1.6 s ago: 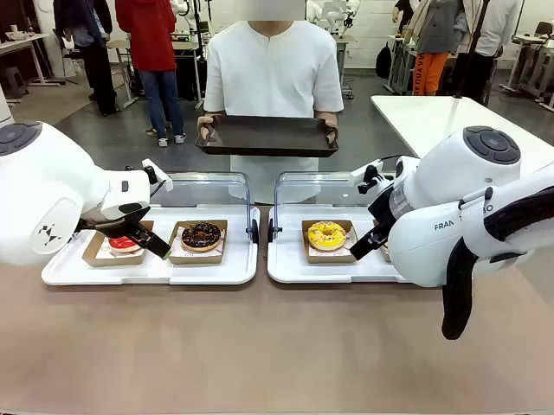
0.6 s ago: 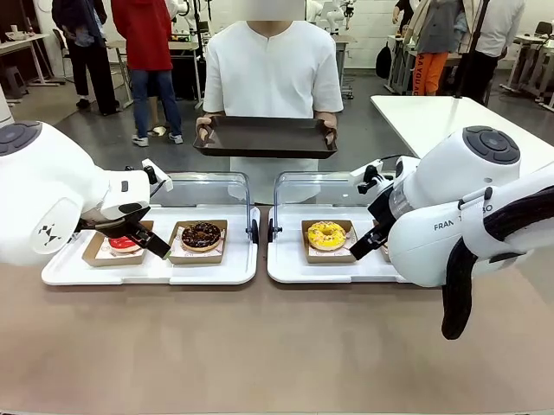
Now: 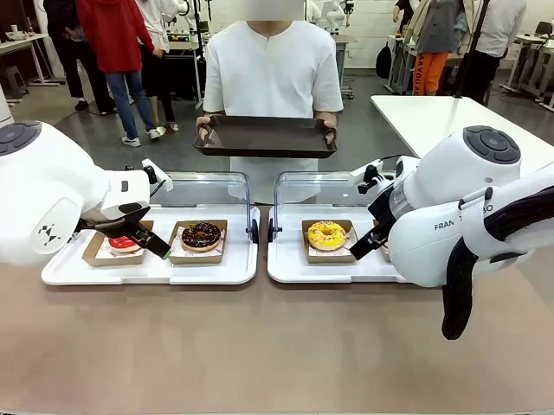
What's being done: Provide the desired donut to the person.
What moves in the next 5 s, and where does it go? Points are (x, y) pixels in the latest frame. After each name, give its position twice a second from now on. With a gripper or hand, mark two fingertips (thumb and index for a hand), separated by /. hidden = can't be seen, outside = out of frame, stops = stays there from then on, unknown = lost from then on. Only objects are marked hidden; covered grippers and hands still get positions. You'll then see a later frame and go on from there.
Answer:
black serving tray: (265, 137) (265, 137) (266, 137) (266, 137) (266, 137) (267, 138) (264, 138) (262, 137) (261, 136) (257, 136) (249, 135)
hand on the left: (210, 121)/(204, 140) (210, 121)/(205, 140) (210, 121)/(205, 140) (211, 121)/(205, 140) (211, 120)/(206, 139) (212, 120)/(206, 140) (211, 122)/(203, 140) (210, 122)/(201, 140) (208, 122)/(199, 139) (205, 121)/(196, 138) (201, 119)/(190, 137)
hand on the right: (325, 123)/(329, 143) (325, 123)/(329, 143) (325, 123)/(330, 143) (326, 123)/(330, 143) (327, 123)/(331, 143) (327, 123)/(331, 143) (325, 123)/(329, 143) (324, 122)/(327, 142) (328, 114)/(331, 137) (331, 103)/(334, 128) (321, 111)/(328, 126)
robot's left gripper: (166, 255)/(139, 236) (143, 229)/(115, 208) (89, 174)/(56, 150) (90, 179)/(57, 155) (74, 183)/(62, 167) (26, 165)/(35, 153) (1, 161)/(4, 147) (6, 172)/(11, 159) (6, 176)/(11, 163) stops
robot's right gripper: (383, 236)/(354, 255) (411, 199)/(380, 219) (451, 157)/(414, 181) (451, 160)/(415, 184) (487, 156)/(470, 165) (535, 135)/(546, 143) outside outside outside stops

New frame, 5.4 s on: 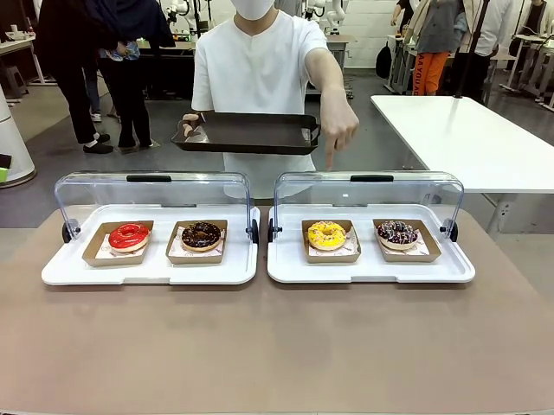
robot's right gripper: outside outside outside outside outside outside outside outside (455, 149)/(478, 183) (392, 211)/(405, 246) (386, 222)/(394, 255)

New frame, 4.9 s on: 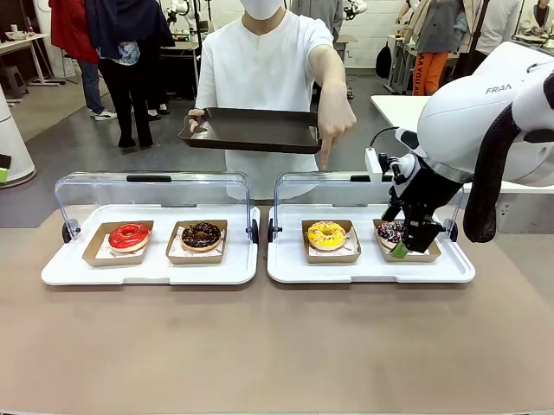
hand on the right: (324, 143)/(323, 169) (324, 143)/(323, 169) (325, 144)/(325, 169) (325, 144)/(325, 169) (324, 145)/(323, 170) (323, 145)/(322, 171) (322, 144)/(321, 170) (313, 133)/(312, 152) (314, 124)/(316, 138) (323, 125)/(327, 144) (318, 124)/(323, 143)
robot's right gripper: (386, 222)/(395, 255) (383, 222)/(392, 255) (380, 225)/(390, 258) (356, 233)/(361, 262) (351, 236)/(353, 262) (350, 233)/(352, 260) (347, 237)/(354, 262) (348, 241)/(354, 264) stops

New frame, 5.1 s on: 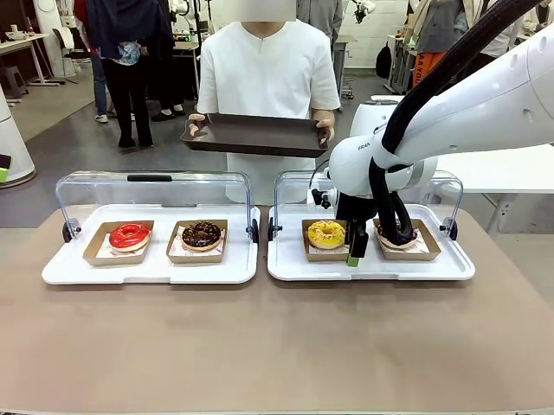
yellow glazed donut in cardboard box: (330, 239) (330, 238) (332, 236) (332, 236) (334, 242) (342, 194) (327, 138) stops
black serving tray: (255, 135) (255, 135) (255, 137) (255, 136) (255, 136) (257, 134) (255, 134) (256, 138) (255, 153) (255, 158) (253, 159)
hand on the left: (204, 118)/(193, 135) (205, 118)/(193, 136) (204, 120)/(192, 137) (200, 118)/(192, 136) (198, 118)/(192, 136) (199, 119)/(190, 135) (197, 118)/(189, 134) (192, 121)/(183, 137) (184, 133)/(177, 155) (182, 138)/(176, 161) (180, 138)/(174, 162)
hand on the right: (318, 124)/(322, 143) (318, 124)/(322, 143) (317, 125)/(322, 144) (317, 124)/(323, 143) (318, 124)/(323, 144) (319, 122)/(325, 141) (320, 121)/(325, 141) (327, 124)/(332, 144) (337, 136)/(338, 159) (341, 140)/(340, 164) (339, 141)/(338, 165)
robot's right gripper: (349, 248)/(351, 264) (349, 252)/(350, 261) (350, 256)/(350, 257) (350, 256)/(351, 256) (355, 254)/(356, 254) (369, 206)/(369, 207) (357, 152)/(357, 152) (351, 147)/(351, 148) stops

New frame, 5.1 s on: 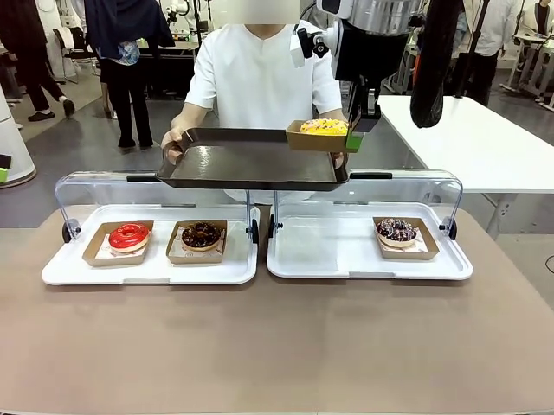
yellow glazed donut in cardboard box: (324, 136) (303, 133) (292, 143) (296, 151) (299, 156) (298, 156) (297, 154) (298, 150) (300, 134) (301, 131) (302, 137)
black serving tray: (253, 159) (255, 159) (254, 158) (255, 156) (254, 156) (251, 155) (251, 154) (251, 151) (256, 137) (262, 133) (267, 139)
hand on the left: (180, 138)/(173, 162) (182, 138)/(175, 161) (181, 135)/(174, 160) (183, 134)/(176, 157) (182, 134)/(175, 158) (180, 134)/(172, 156) (178, 134)/(170, 154) (178, 132)/(170, 150) (185, 121)/(177, 139) (196, 120)/(190, 136) (207, 126)/(202, 141)
hand on the right: (338, 141)/(338, 165) (343, 142)/(341, 165) (335, 140)/(340, 165) (338, 138)/(340, 162) (341, 138)/(339, 162) (339, 137)/(338, 159) (336, 135)/(336, 157) (330, 132)/(335, 154) (327, 121)/(334, 141) (325, 119)/(332, 137) (324, 125)/(330, 143)
robot's right gripper: (352, 146)/(352, 147) (330, 142)/(330, 143) (315, 151)/(315, 152) (320, 160)/(320, 161) (323, 157)/(325, 163) (323, 145)/(328, 161) (325, 140)/(332, 158) (382, 137)/(394, 159) (413, 171)/(425, 195) (413, 166)/(425, 190) (413, 166)/(425, 190)

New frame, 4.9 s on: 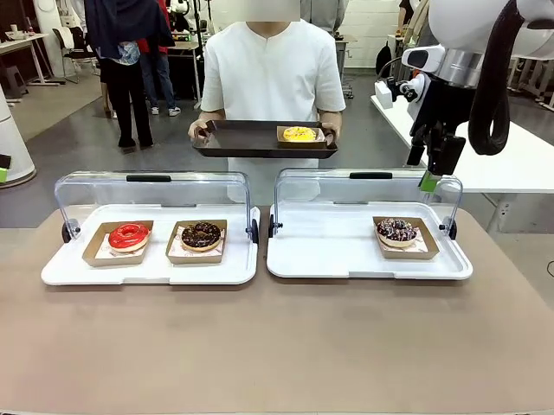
hand on the left: (206, 126)/(201, 141) (210, 125)/(205, 140) (210, 126)/(205, 142) (210, 127)/(205, 144) (210, 126)/(205, 143) (187, 118)/(183, 136) (128, 101)/(128, 120) (108, 132)/(104, 154) (108, 142)/(103, 165) (109, 143)/(105, 167) (109, 144)/(106, 169)
hand on the right: (323, 125)/(329, 143) (327, 124)/(333, 142) (329, 126)/(333, 144) (330, 128)/(333, 146) (330, 128)/(334, 147) (332, 127)/(335, 145) (334, 126)/(337, 144) (333, 121)/(338, 139) stops
robot's right gripper: (412, 166)/(424, 190) (413, 166)/(425, 190) (430, 148)/(443, 163) (487, 147)/(514, 161) (506, 162)/(527, 178) (511, 160)/(529, 178) stops

